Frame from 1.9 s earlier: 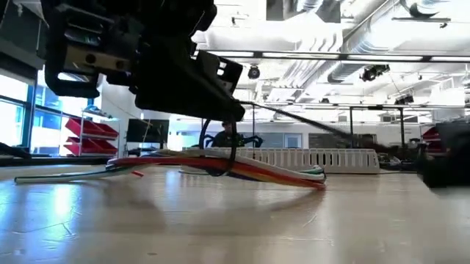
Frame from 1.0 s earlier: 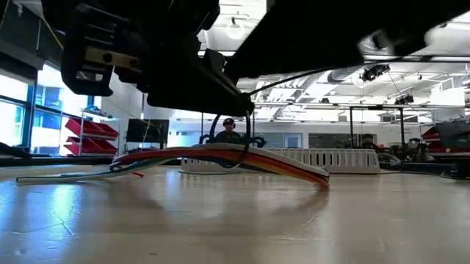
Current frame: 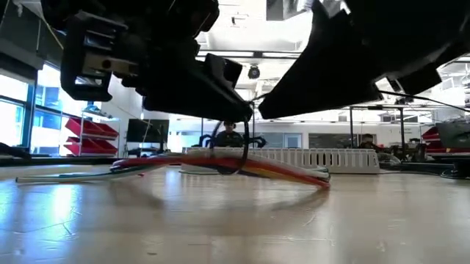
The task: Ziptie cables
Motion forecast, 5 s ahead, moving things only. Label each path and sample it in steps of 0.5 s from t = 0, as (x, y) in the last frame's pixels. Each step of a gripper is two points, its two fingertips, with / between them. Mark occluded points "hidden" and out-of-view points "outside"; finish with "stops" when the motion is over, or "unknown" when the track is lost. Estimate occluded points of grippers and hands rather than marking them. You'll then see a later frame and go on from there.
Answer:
multicolored cable bundle: (203, 161) (203, 173) (203, 174) (203, 172) (204, 170) (205, 168) (204, 170) (204, 172) (185, 146) (156, 158) (148, 169)
black zip tie: (257, 104) (263, 108) (264, 115) (264, 122) (264, 127) (264, 128) (267, 128) (271, 128) (304, 112) (318, 138) (307, 149)
left gripper: (247, 120)/(252, 111) (253, 119)/(259, 111) (254, 127)/(260, 119) (254, 138)/(258, 130) (256, 141)/(260, 133) (259, 140)/(263, 132) (256, 142)/(260, 133) (253, 143)/(258, 135) (260, 133)/(265, 123) (253, 147)/(258, 138) (217, 158)/(224, 150)
right gripper: (263, 118)/(258, 109) (267, 125)/(263, 115) (308, 120)/(303, 109) (358, 113)/(352, 99) outside outside outside (257, 145)/(254, 136) (343, 125)/(335, 109) outside outside

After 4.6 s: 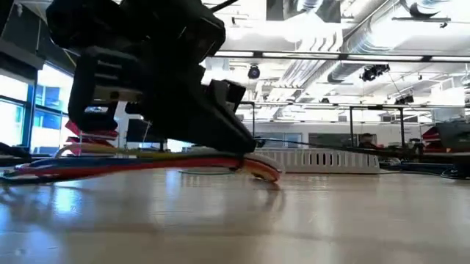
multicolored cable bundle: (151, 163) (147, 171) (143, 179) (140, 188) (198, 187) (257, 188) stops
black zip tie: (319, 146) (304, 150) (288, 153) (272, 157) (299, 170) (332, 182) (345, 172) stops
white slotted cable duct: (280, 161) (280, 161) (280, 161) (280, 161) (280, 161) (280, 161) (280, 160) (280, 159) (273, 146) (279, 147) (272, 157)
left gripper: (251, 151)/(256, 143) (209, 160)/(216, 152) (166, 169)/(176, 162) (123, 178)/(137, 171) (148, 165)/(156, 159) (183, 149)/(189, 146) (212, 141)/(216, 138) (201, 157)/(205, 152) (190, 139)/(194, 133) (163, 136)/(169, 130) (149, 150)/(158, 144)
right gripper: outside outside outside (239, 172)/(247, 173) (345, 178)/(356, 177) (403, 161)/(416, 165) (368, 126)/(379, 136) (367, 121)/(376, 128) (363, 116)/(371, 122) (341, 89)/(349, 95) (334, 56)/(358, 63)

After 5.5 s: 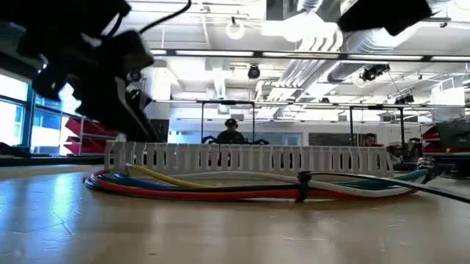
multicolored cable bundle: (258, 188) (262, 188) (271, 187) (272, 178) (264, 140) (252, 97) (239, 92) (226, 88) (213, 125) (220, 142) (235, 156)
black zip tie: (345, 175) (348, 175) (351, 178) (340, 177) (307, 125) (272, 60) (262, 52) (252, 45) (251, 93) (269, 127) (256, 134)
left gripper: (147, 150)/(159, 144) (150, 105)/(168, 103) (140, 100)/(174, 103) (184, 132)/(213, 124) (242, 191)/(259, 168) (234, 192)/(238, 169) (176, 158)/(181, 143) (117, 124)/(124, 117) (95, 156)/(101, 151) (93, 175)/(100, 170) (53, 174)/(60, 169)
right gripper: (340, 27)/(392, 34) (399, 87)/(423, 116) (431, 174)/(447, 175) (456, 154)/(468, 154) (448, 103)/(459, 103) (415, 60)/(430, 58) (386, 73)/(399, 73) (358, 86)/(369, 87) (329, 117)/(339, 117) (334, 128)/(344, 127) (345, 133)/(355, 132)

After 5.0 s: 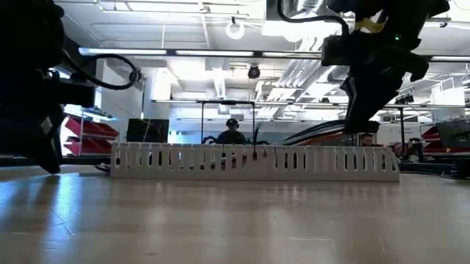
multicolored cable bundle: (235, 156) (244, 157) (253, 158) (261, 158) (267, 160) (256, 165) (256, 165) (239, 165) (220, 165) stops
black zip tie: (256, 134) (262, 120) (268, 105) (281, 128) (295, 122) (301, 92) (308, 89) (288, 88) (264, 88) (259, 88) (259, 88)
white slotted cable duct: (254, 162) (264, 162) (273, 163) (270, 161) (263, 159) (256, 162) (256, 162) (240, 161) (222, 162) stops
left gripper: (53, 174)/(60, 169) (112, 157)/(119, 152) (171, 140)/(178, 135) (164, 164)/(171, 156) (158, 165)/(164, 158) (161, 150)/(168, 144) (118, 146)/(125, 139) (101, 143)/(106, 137) (24, 142)/(32, 138) (1, 164)/(6, 157) (0, 164)/(3, 157)
right gripper: (345, 133)/(355, 132) (351, 134)/(361, 133) (358, 135)/(367, 134) (372, 139)/(380, 139) (382, 140)/(391, 140) (369, 131)/(383, 134) (403, 156)/(413, 158) (385, 151)/(392, 154) (368, 117)/(374, 122) (370, 114)/(376, 121) (388, 106)/(393, 112)

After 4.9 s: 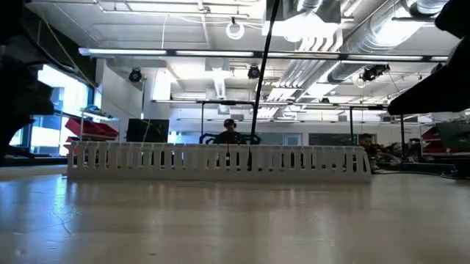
left gripper: (0, 165)/(4, 158) (0, 161)/(0, 154) (0, 175)/(1, 176) (0, 175)/(1, 174) (0, 170)/(9, 170) (0, 166)/(25, 166) (8, 159)/(46, 162) (13, 165)/(50, 167) (16, 169)/(59, 170) (26, 155)/(61, 140) (26, 170)/(54, 182)
right gripper: (387, 108)/(391, 114) (394, 97)/(398, 104) (389, 103)/(394, 110) (391, 113)/(395, 120) stops

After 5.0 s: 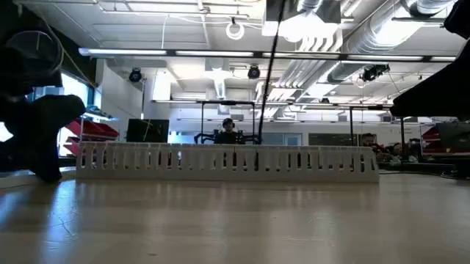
multicolored cable bundle: (225, 165) (228, 165) (235, 165) (242, 166) stops
black zip tie: (267, 88) (270, 88) (278, 88) (286, 88) stops
white slotted cable duct: (228, 162) (231, 163) (238, 163) (245, 163) stops
flat white duct cover: (48, 177) (48, 176) (48, 176) (48, 175) (48, 173) (48, 171) (48, 171) (48, 171) (49, 168) (53, 155) (66, 122)
left gripper: (26, 170)/(54, 182) (16, 168)/(56, 169) (17, 169)/(53, 175) (18, 171)/(50, 182) (38, 142)/(61, 145) (53, 124)/(71, 123) (44, 154)/(72, 161) (39, 166)/(69, 177) (42, 165)/(62, 177) (46, 154)/(58, 165) (68, 123)/(78, 133)

